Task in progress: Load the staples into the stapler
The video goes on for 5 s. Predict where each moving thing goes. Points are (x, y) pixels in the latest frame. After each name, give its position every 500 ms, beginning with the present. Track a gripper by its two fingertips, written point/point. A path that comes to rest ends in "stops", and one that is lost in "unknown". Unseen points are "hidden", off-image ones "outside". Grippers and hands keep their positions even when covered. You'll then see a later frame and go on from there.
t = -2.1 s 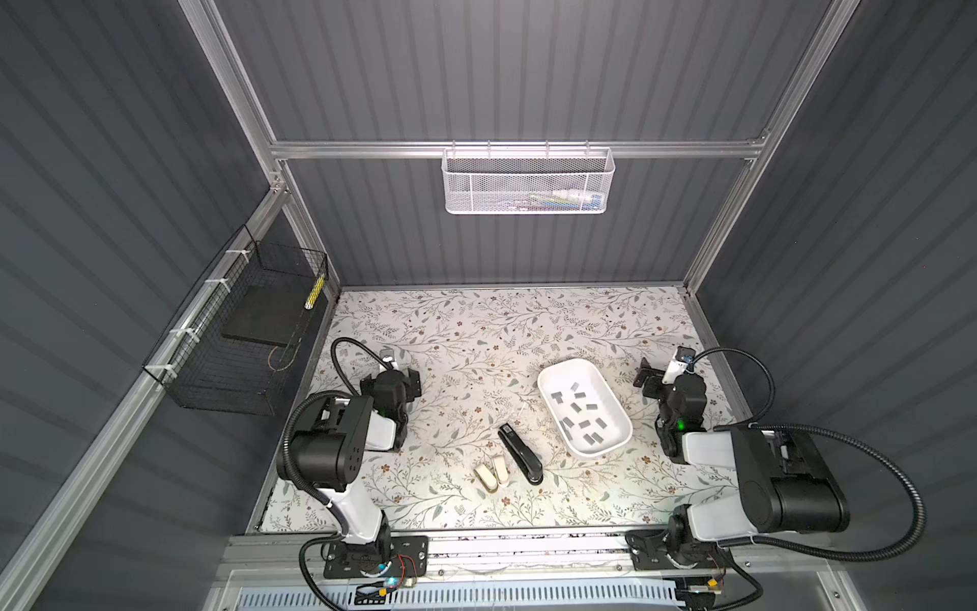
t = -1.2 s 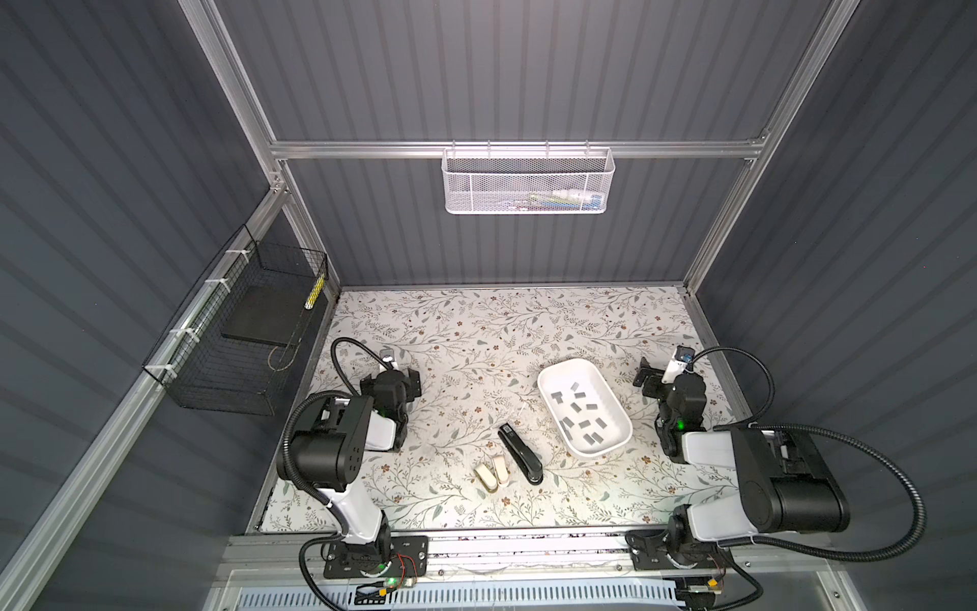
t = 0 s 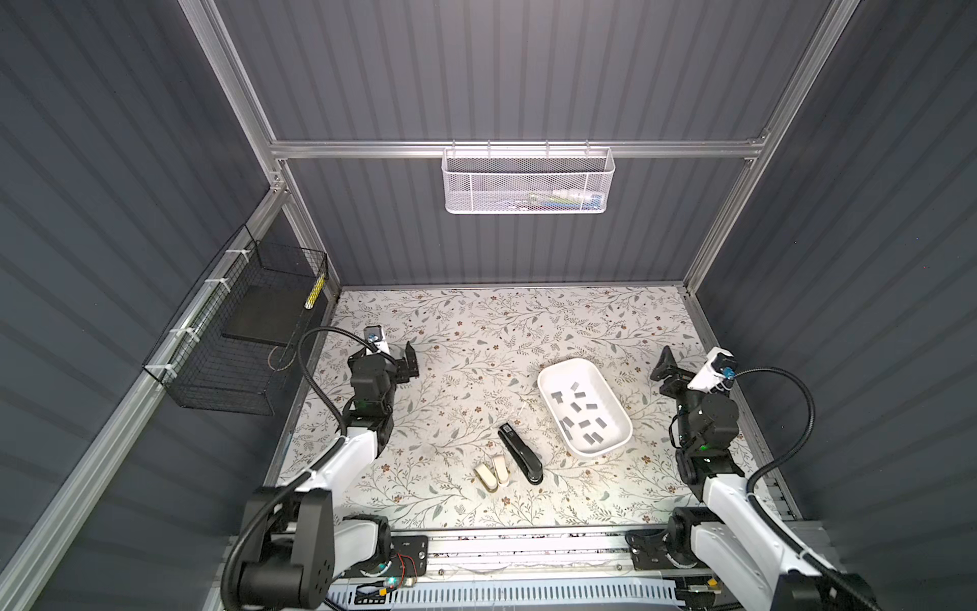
black stapler: (521, 454) (521, 454) (521, 454) (521, 454) (521, 454) (521, 454) (521, 454) (520, 454) (517, 451) (515, 416) (509, 368)
robot's left gripper: (368, 349)/(408, 344) (346, 319)/(387, 302) (385, 288)/(426, 291) (488, 354)/(489, 393) (530, 430)/(507, 456) (541, 452)/(518, 472) (540, 462)/(523, 476) (539, 464)/(526, 475) (535, 464)/(526, 472) (524, 395)/(521, 407) (517, 346)/(523, 358)
robot's right gripper: (667, 348)/(706, 361) (656, 323)/(683, 340) (621, 344)/(648, 360) (626, 344)/(653, 361) (639, 344)/(668, 363) (640, 347)/(669, 367) (640, 348)/(669, 367) (640, 348)/(669, 368) (641, 349)/(671, 370) (643, 347)/(667, 365) (617, 346)/(631, 352)

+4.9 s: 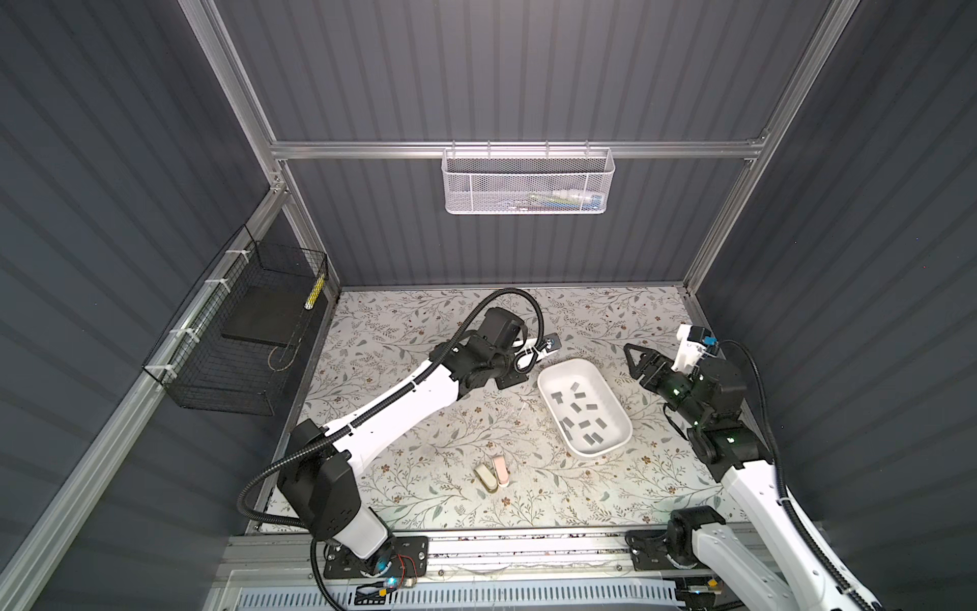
black stapler: (513, 371) (511, 370) (519, 377) (528, 385) (527, 383) (523, 385) (515, 394) (512, 397) (518, 397) (526, 409) (525, 419)
robot's left gripper: (521, 350)/(525, 362) (517, 353)/(523, 365) (527, 360)/(531, 372) (535, 369)/(539, 382) (532, 363)/(536, 375) (524, 367)/(530, 379) (515, 378)/(523, 388) (509, 381)/(518, 391) (503, 386)/(511, 397) (521, 397)/(526, 409) (523, 406)/(526, 419)
robot's right gripper: (625, 346)/(641, 354) (571, 362)/(582, 361) (553, 368)/(563, 365) (543, 367)/(552, 365) (543, 366)/(551, 365) (536, 367)/(537, 366) (530, 376)/(531, 376) (526, 379)/(528, 379) (540, 370)/(545, 370) (559, 359)/(570, 356) (559, 399)/(565, 385)

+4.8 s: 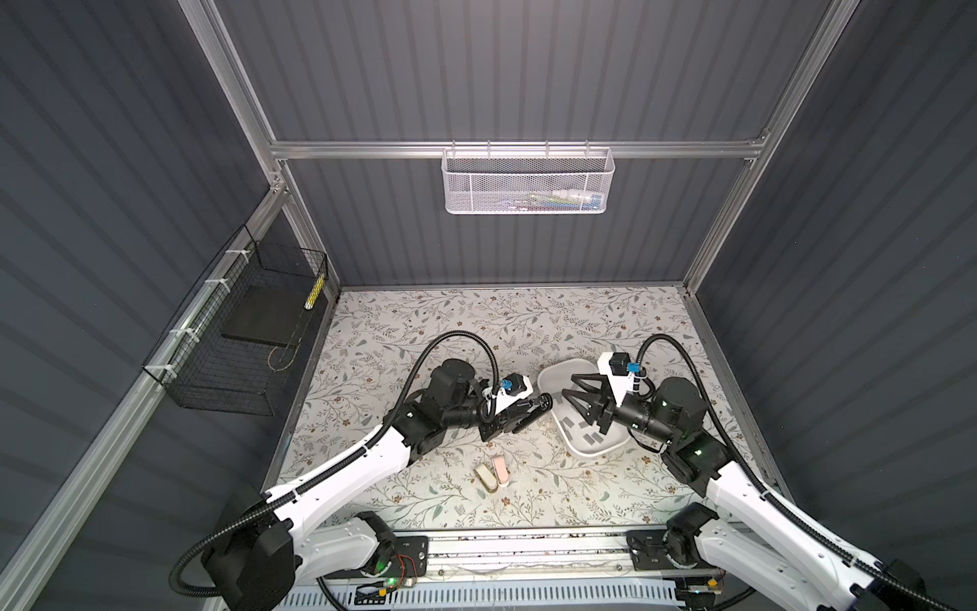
black stapler: (527, 412) (524, 428) (524, 430) (524, 433) (524, 432) (523, 432) (522, 431) (521, 429) (519, 424) (519, 415) (520, 404)
robot's left gripper: (523, 401)/(527, 413) (523, 413)/(525, 426) (524, 414)/(526, 428) (525, 419)/(526, 433) (521, 416)/(523, 429) (516, 413)/(519, 426) (518, 410)/(520, 423) (519, 408)/(521, 422) (513, 399)/(515, 412) (499, 377)/(502, 391) (489, 367)/(493, 379)
robot's right gripper: (563, 391)/(572, 378) (545, 412)/(547, 400) (540, 422)/(540, 412) (531, 426)/(532, 418) (529, 426)/(529, 417) (526, 426)/(526, 417) (524, 439)/(524, 425) (525, 438)/(525, 432) (527, 432)/(526, 426) (540, 421)/(540, 415) (553, 417)/(554, 410)

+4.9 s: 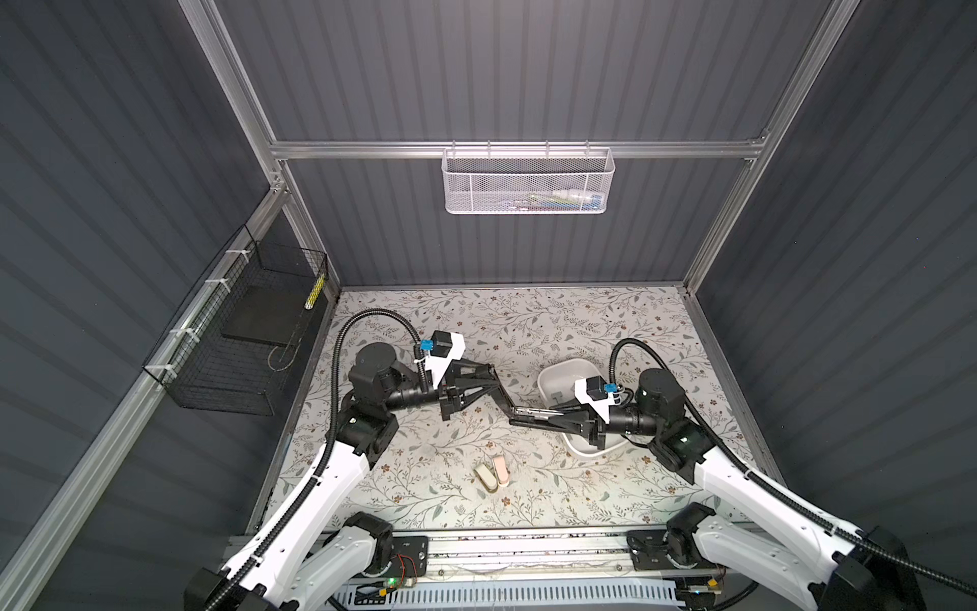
black stapler: (519, 408) (524, 391) (522, 383) (512, 384) (506, 387) stops
robot's left gripper: (492, 368)/(496, 380) (486, 358)/(491, 372) (444, 332)/(475, 348) (406, 367)/(441, 361) (395, 367)/(430, 358) (390, 366)/(426, 357) (390, 368)/(425, 358) (389, 368)/(425, 358) (388, 368)/(424, 358) (397, 368)/(433, 360) (429, 294)/(462, 291)
robot's right gripper: (550, 416)/(551, 410) (555, 414)/(556, 408) (564, 393)/(567, 388) (535, 405)/(539, 401) (506, 403)/(512, 400) (503, 402)/(509, 400) (508, 404)/(514, 402) (507, 401)/(517, 399) (495, 386)/(520, 379) (553, 343)/(581, 336) (572, 354)/(610, 347)

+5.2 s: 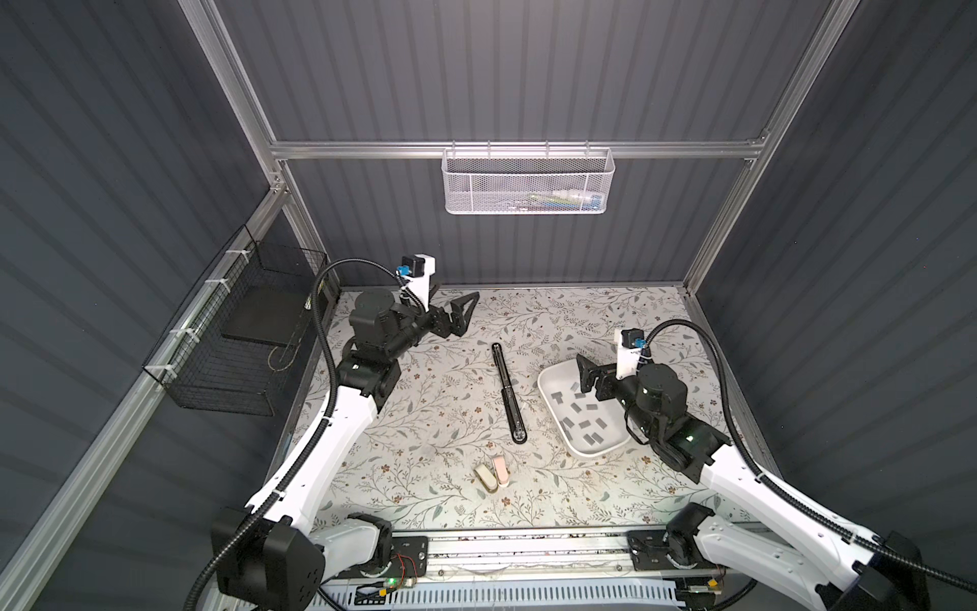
robot's left gripper: (443, 282)/(478, 296) (512, 360)/(505, 400) (515, 442)/(500, 453) (512, 456)/(496, 465) (510, 459)/(491, 469) (508, 465)/(492, 472) (509, 467)/(493, 474) (508, 469)/(495, 475) (507, 470)/(498, 474) (570, 384)/(568, 395) (526, 371)/(533, 379)
robot's right gripper: (579, 355)/(618, 349) (602, 351)/(642, 352) (610, 354)/(650, 357) (606, 354)/(645, 356) (604, 355)/(643, 356) (605, 352)/(645, 353) (602, 356)/(641, 357) (599, 355)/(638, 355) (605, 352)/(644, 353) (611, 349)/(649, 353) (596, 354)/(630, 357)

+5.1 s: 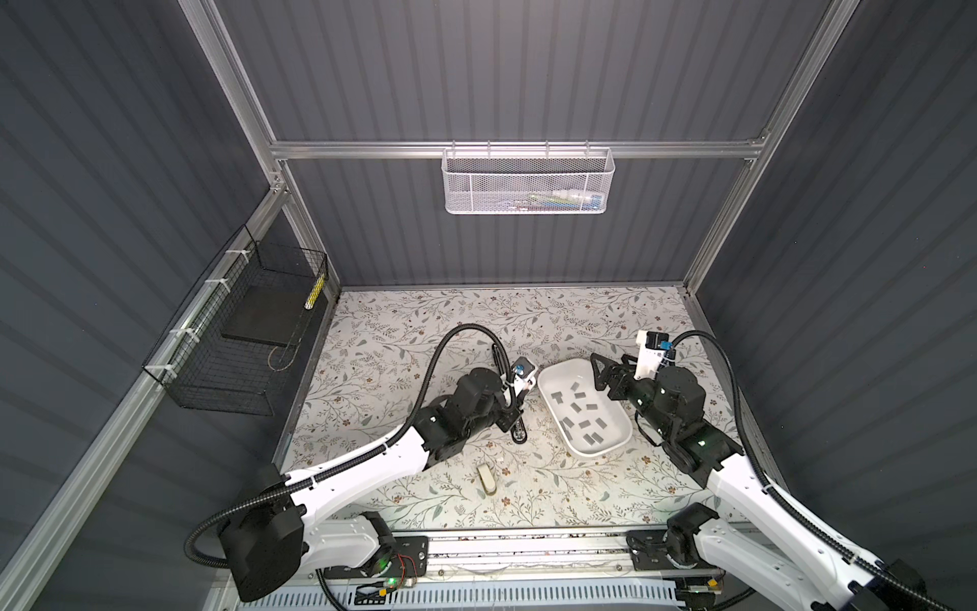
pink mini stapler: hidden hidden (528, 386) (528, 386) (527, 386) (525, 386) (524, 387) (521, 390) (516, 393) (525, 408) (524, 409)
robot's left gripper: (518, 383)/(525, 390) (516, 377)/(523, 385) (523, 385)/(529, 393) (526, 387)/(532, 395) (523, 387)/(530, 395) (520, 387)/(527, 396) (519, 388)/(525, 396) (514, 385)/(521, 394) (510, 385)/(517, 394) (523, 403)/(528, 414) (523, 401)/(527, 413)
robot's right gripper: (592, 355)/(621, 356) (564, 369)/(580, 365) (538, 380)/(552, 373) (534, 380)/(548, 373) (532, 380)/(544, 374) (531, 378)/(543, 373) (532, 377)/(544, 372) (532, 379)/(545, 373) (535, 387)/(549, 376) (534, 418)/(546, 390) (529, 437)/(533, 406)

